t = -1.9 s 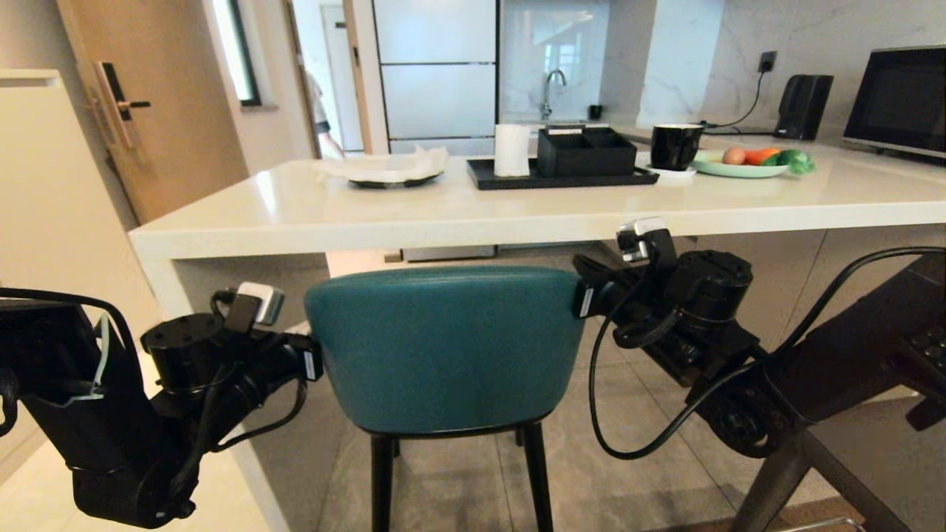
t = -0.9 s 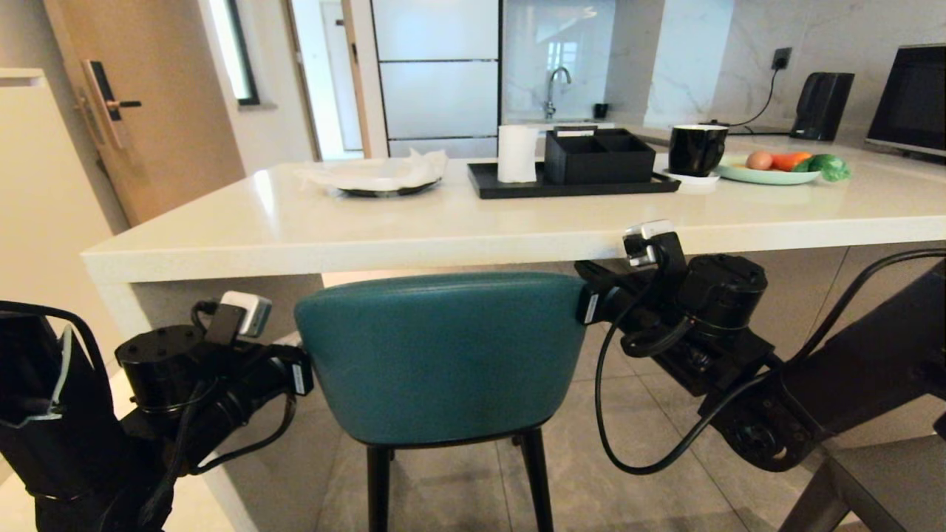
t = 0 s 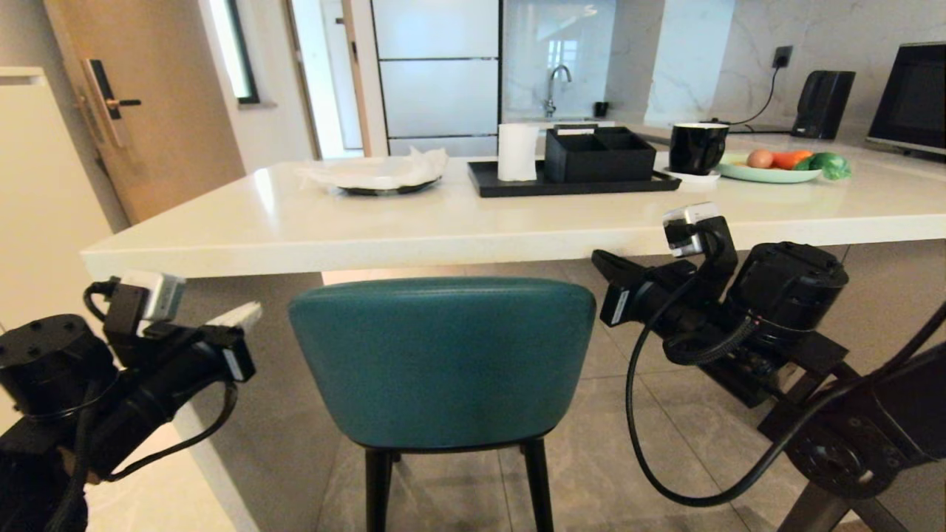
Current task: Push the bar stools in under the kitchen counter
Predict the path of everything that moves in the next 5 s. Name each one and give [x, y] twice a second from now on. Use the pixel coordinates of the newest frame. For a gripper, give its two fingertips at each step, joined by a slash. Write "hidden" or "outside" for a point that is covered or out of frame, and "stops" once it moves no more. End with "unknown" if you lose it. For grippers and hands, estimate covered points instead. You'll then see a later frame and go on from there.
teal bar stool: [446, 384] [446, 384] [446, 384] [446, 384] [446, 384] [446, 384] [446, 384] [446, 384] [448, 373] [450, 351] [452, 330]
gray leather bar stool: [887, 501] [887, 501] [887, 501] [887, 501] [887, 501] [887, 501] [887, 501] [887, 501] [879, 487] [865, 462] [850, 440]
robot's left gripper: [258, 298]/[260, 299] [200, 344]/[202, 345] [129, 354]/[131, 354] outside outside outside outside stops
robot's right gripper: [598, 245]/[600, 245] [683, 271]/[685, 271] [860, 287]/[862, 287] outside outside outside outside stops

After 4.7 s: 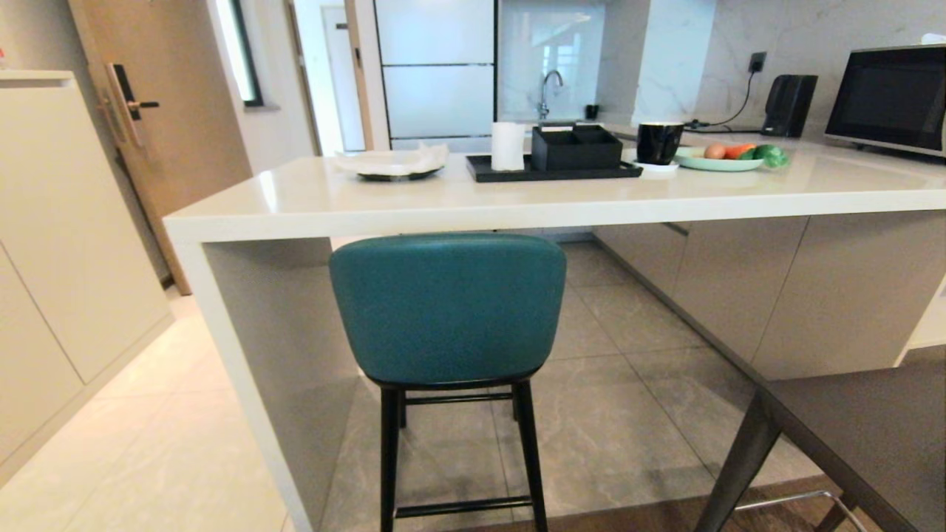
teal bar stool: [451, 344] [452, 322] [454, 300] [452, 299] [421, 300] [382, 300] [341, 299] [303, 298] [306, 290] [312, 281] [306, 279]
gray leather bar stool: [860, 454] [845, 434] [829, 414] [828, 412] [811, 415] [786, 422] [760, 427] [731, 426] [718, 414] [694, 395] [681, 396]

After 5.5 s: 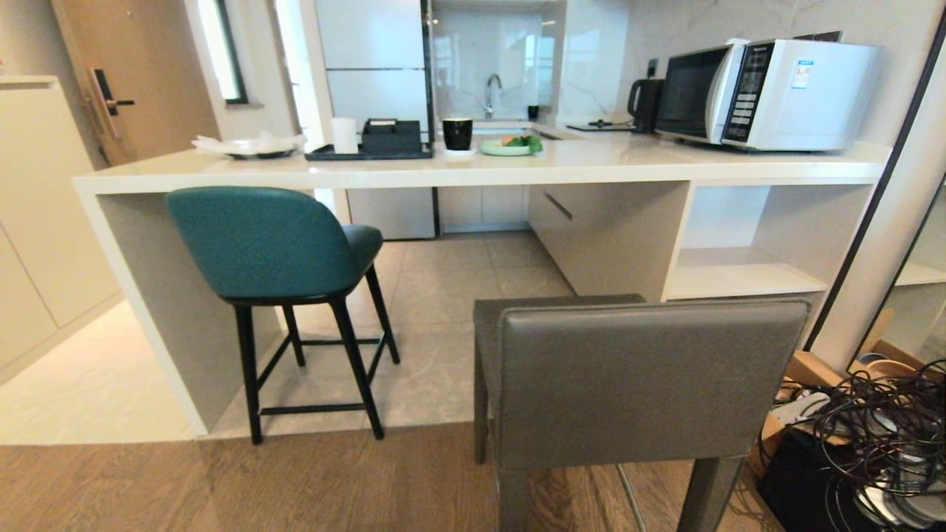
teal bar stool: [276, 279] [244, 279] [220, 279] [208, 287] [197, 296] stops
gray leather bar stool: [633, 399] [571, 402] [506, 405] [510, 423] [514, 440] [514, 440] [514, 440] [514, 440] [515, 440] [520, 437] [513, 415]
robot's left gripper: outside outside outside outside outside outside [118, 392]/[121, 393] [274, 386]/[277, 387] [327, 391]/[329, 393] [381, 379]/[383, 380] [402, 366]/[404, 367]
robot's right gripper: outside outside outside outside outside outside [867, 373]/[869, 373] [730, 327]/[731, 326] [701, 346]/[703, 345] [667, 343]/[668, 343] [626, 302]/[627, 302]

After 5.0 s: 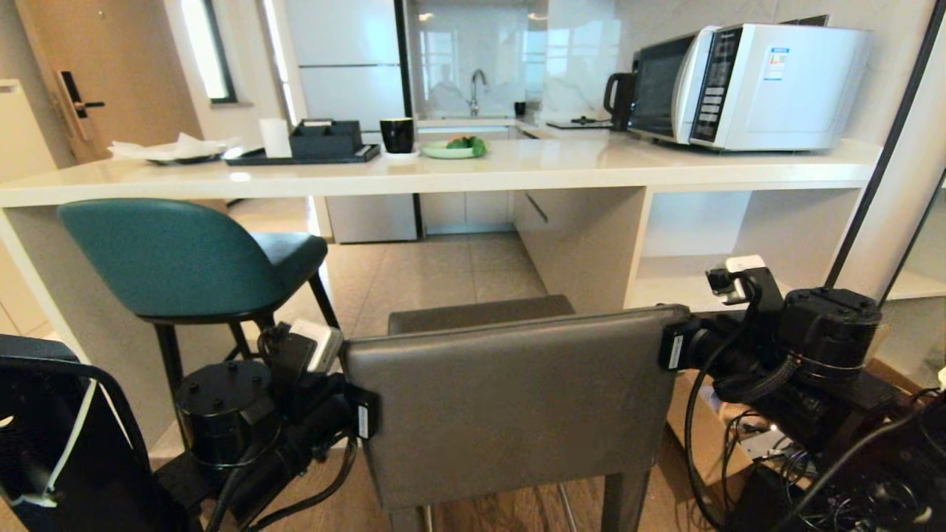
teal bar stool: [197, 296] [197, 296] [197, 296] [197, 296] [197, 296] [197, 296] [197, 296] [195, 297] [186, 305] [164, 332] [142, 359]
gray leather bar stool: [513, 415] [505, 404] [497, 393] [491, 382] [492, 375] [490, 370] [485, 369] [482, 371] stops
robot's left gripper: [402, 366]/[404, 367] [387, 321]/[389, 322] [388, 316]/[390, 317] [384, 316]/[386, 317] [394, 303]/[396, 304] [394, 278]/[396, 279] [386, 281]/[388, 281] [377, 288]/[378, 288] stops
robot's right gripper: [626, 302]/[627, 302] [619, 307]/[620, 307] [614, 297]/[615, 297] [587, 258]/[588, 258] [588, 277]/[589, 277] [589, 287]/[590, 287] stops

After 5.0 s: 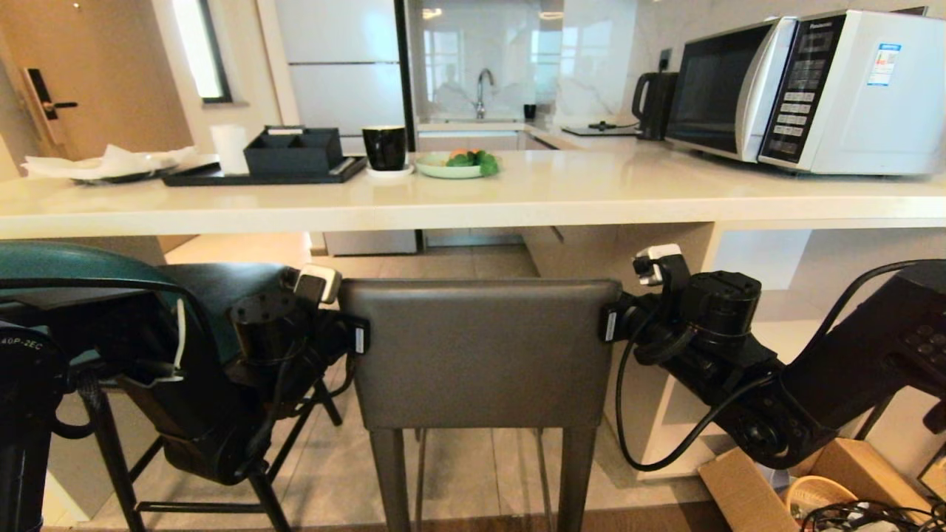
teal bar stool: [142, 359] [122, 381] stops
robot's left gripper: [375, 291]/[377, 291] [374, 287]/[376, 288] [374, 289]/[376, 289] [302, 265]/[304, 265] [256, 283]/[258, 283] [105, 240]/[108, 240] outside outside outside outside outside
robot's right gripper: [585, 286]/[586, 286] [584, 283]/[585, 282] [588, 282]/[589, 282] [636, 269]/[637, 269] [690, 266]/[692, 265] [839, 246]/[841, 246] outside outside outside outside outside

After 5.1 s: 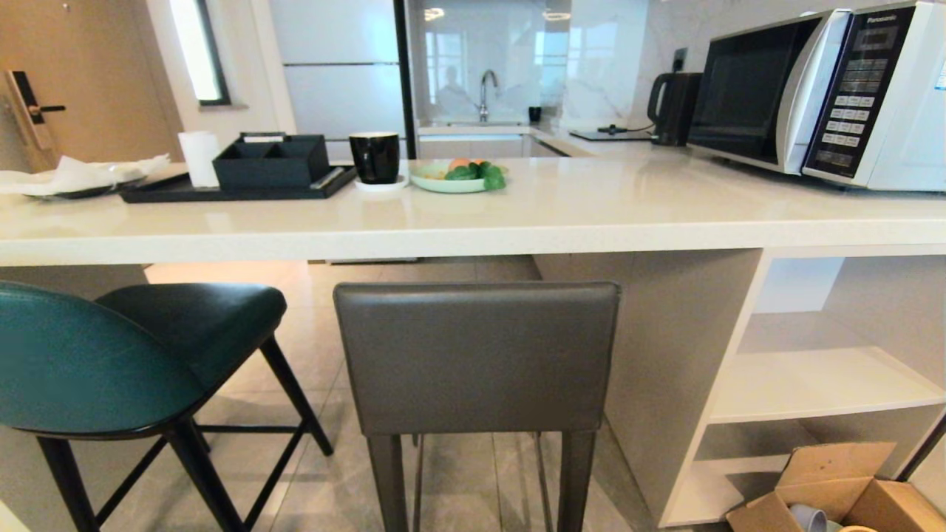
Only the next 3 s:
teal bar stool: [121, 386] [130, 372] [142, 361] [156, 351] [175, 366] [196, 382] [216, 399]
gray leather bar stool: [479, 380] [478, 367] [493, 360] [509, 352] [523, 366] [536, 382] [550, 398]

